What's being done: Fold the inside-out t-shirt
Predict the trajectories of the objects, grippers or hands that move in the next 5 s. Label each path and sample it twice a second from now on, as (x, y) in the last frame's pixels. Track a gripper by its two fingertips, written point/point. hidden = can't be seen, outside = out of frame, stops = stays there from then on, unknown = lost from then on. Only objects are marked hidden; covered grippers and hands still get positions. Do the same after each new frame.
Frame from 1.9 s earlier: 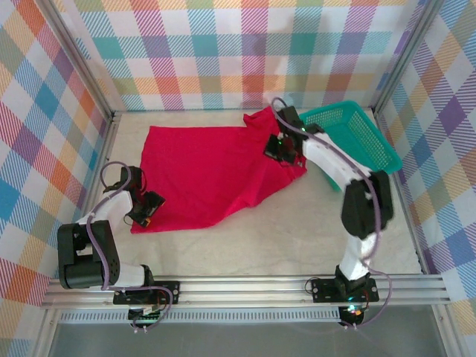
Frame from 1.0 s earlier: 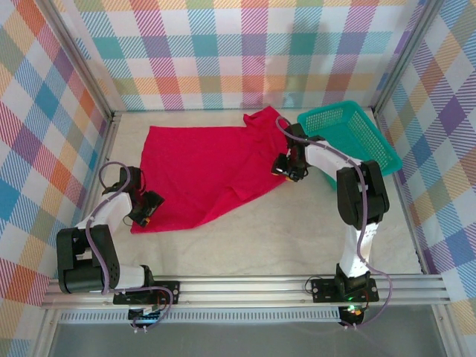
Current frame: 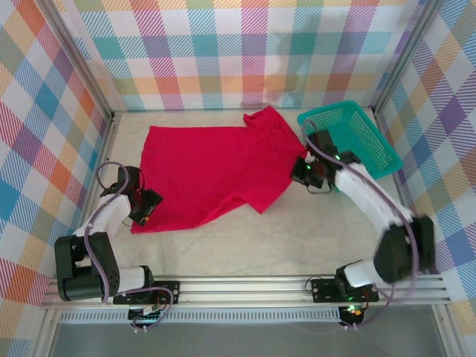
red t-shirt: (215, 171) (228, 182) (231, 184) (230, 181) (228, 173) (225, 164) (225, 164) (225, 164) (225, 164) (225, 164) (221, 157)
robot's left gripper: (147, 217)/(158, 203) (146, 217)/(157, 203) (151, 207)/(162, 193) (159, 175)/(169, 163) (157, 151)/(168, 139) (134, 179)/(143, 168) (130, 208)/(137, 197) (134, 202)/(134, 202) (137, 197)/(137, 196) (136, 195)/(136, 195) (134, 188)/(135, 188)
robot's right gripper: (294, 177)/(294, 177) (317, 232)/(324, 239) (298, 203)/(307, 210) (268, 162)/(276, 165) (264, 134)/(270, 137) (256, 152)/(265, 155) (278, 195)/(287, 199) (289, 222)/(298, 226) (284, 237)/(293, 240) (289, 241)/(293, 243) (281, 196)/(281, 196)

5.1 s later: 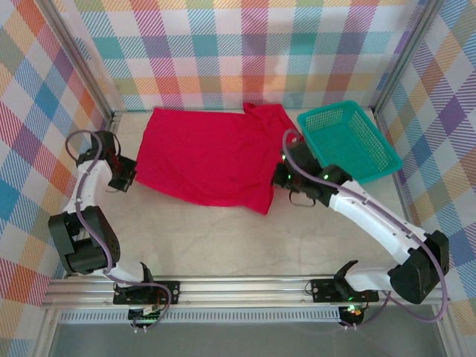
red t-shirt: (219, 155) (213, 132) (199, 161) (214, 199) (222, 206) (224, 206) (224, 206) (225, 205) (225, 205) (225, 205) (220, 194)
robot's left gripper: (133, 178)/(133, 178) (86, 97)/(86, 97) (21, 75)/(21, 74) (121, 118)/(121, 118) (136, 165)/(151, 146) (156, 186)/(172, 167) (157, 188)/(174, 170) (159, 189)/(175, 170) (161, 190)/(176, 172) (163, 176)/(178, 158) (165, 152)/(177, 134)
robot's right gripper: (278, 174)/(279, 174) (311, 102)/(311, 102) (385, 78)/(385, 78) (302, 74)/(303, 74) (265, 128)/(282, 130) (259, 148)/(271, 152) (263, 150)/(270, 153) (259, 131)/(260, 131) (246, 130)/(255, 135) (253, 133)/(265, 138) (259, 122)/(269, 129)

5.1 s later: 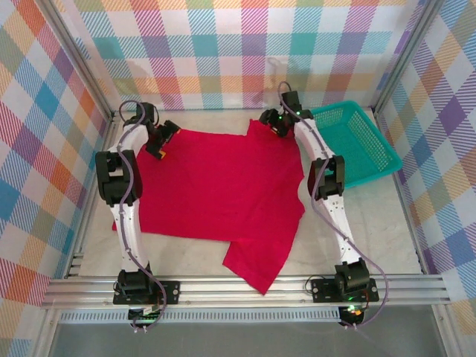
red t-shirt: (219, 192) (219, 192) (219, 191) (220, 188) (222, 184) (222, 184) (223, 184) (223, 184) (224, 183) stops
robot's left gripper: (164, 152)/(176, 133) (156, 174)/(171, 154) (152, 187)/(167, 167) (147, 172)/(161, 153) (139, 178)/(154, 157) (129, 219)/(137, 205) (131, 231)/(137, 220) (135, 221)/(135, 220) (134, 218)/(134, 217) (134, 221)/(135, 221) (127, 217)/(127, 217)
robot's right gripper: (261, 121)/(271, 128) (250, 138)/(264, 144) (269, 165)/(284, 170) (270, 143)/(285, 147) (267, 137)/(282, 142) (267, 182)/(284, 186) (281, 197)/(298, 202) (278, 243)/(288, 244) (269, 267)/(281, 267) (277, 267)/(277, 267) (290, 256)/(291, 256)

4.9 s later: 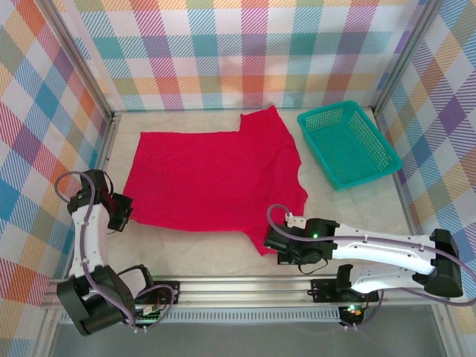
red t-shirt: (225, 180) (222, 181) (219, 182) (216, 184) (216, 182) stops
robot's left gripper: (128, 215)/(128, 215) (122, 215)/(122, 214) (126, 214)/(126, 213) (126, 209)/(127, 208) (127, 204)/(127, 203) (122, 206)/(136, 190) (148, 213)/(164, 197) stops
robot's right gripper: (288, 254)/(289, 254) (296, 233)/(297, 233) (280, 195)/(281, 195) (277, 177)/(278, 177) (278, 170)/(279, 170) (273, 169)/(282, 169) (258, 196)/(271, 200) (252, 185)/(252, 185) (242, 177)/(256, 181) (241, 181)/(255, 184) (239, 182)/(253, 184)

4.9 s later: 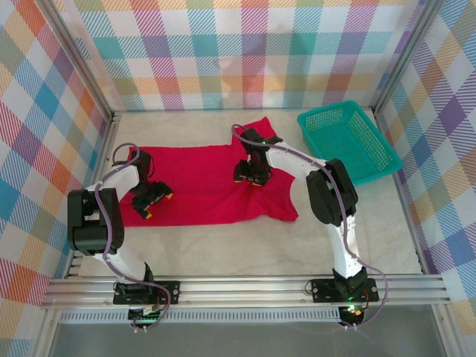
red t-shirt: (213, 181) (213, 181) (213, 181) (213, 181) (214, 183) (217, 186) stops
robot's left gripper: (151, 214)/(167, 199) (151, 214)/(167, 199) (151, 216)/(167, 201) (149, 210)/(165, 195) (140, 219)/(155, 203) (139, 219)/(155, 203) (148, 205)/(166, 190) (148, 209)/(166, 195) (149, 209)/(167, 194) (150, 189)/(167, 174) (150, 184)/(164, 168)
robot's right gripper: (238, 180)/(252, 183) (239, 184)/(255, 187) (222, 165)/(238, 169) (246, 192)/(263, 195) (271, 209)/(287, 217) (280, 220)/(297, 227) (260, 186)/(273, 191) (250, 170)/(263, 175) (238, 179)/(253, 183) (234, 175)/(251, 180) (256, 175)/(273, 182)

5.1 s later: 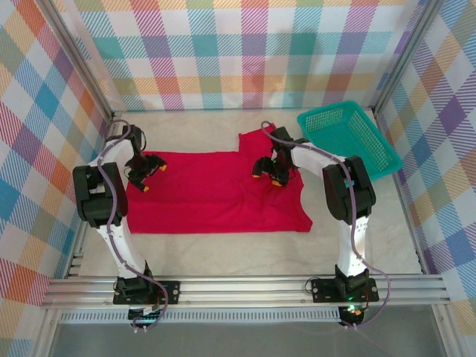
red t-shirt: (219, 189) (219, 200) stops
robot's left gripper: (149, 187)/(163, 171) (143, 208)/(156, 191) (133, 166)/(147, 150) (131, 170)/(145, 159) (139, 169)/(146, 164) (136, 171)/(146, 164) (137, 167)/(144, 162) (140, 166)/(141, 165) (141, 166)/(142, 165) (142, 166)/(142, 165) (142, 161)/(142, 161)
robot's right gripper: (256, 176)/(272, 183) (262, 191)/(278, 198) (257, 133)/(274, 140) (262, 138)/(278, 142) (265, 136)/(282, 139) (263, 133)/(277, 136) (263, 133)/(272, 135) (267, 133)/(268, 133) (264, 133)/(275, 134) (272, 136)/(276, 136) (273, 133)/(273, 133)

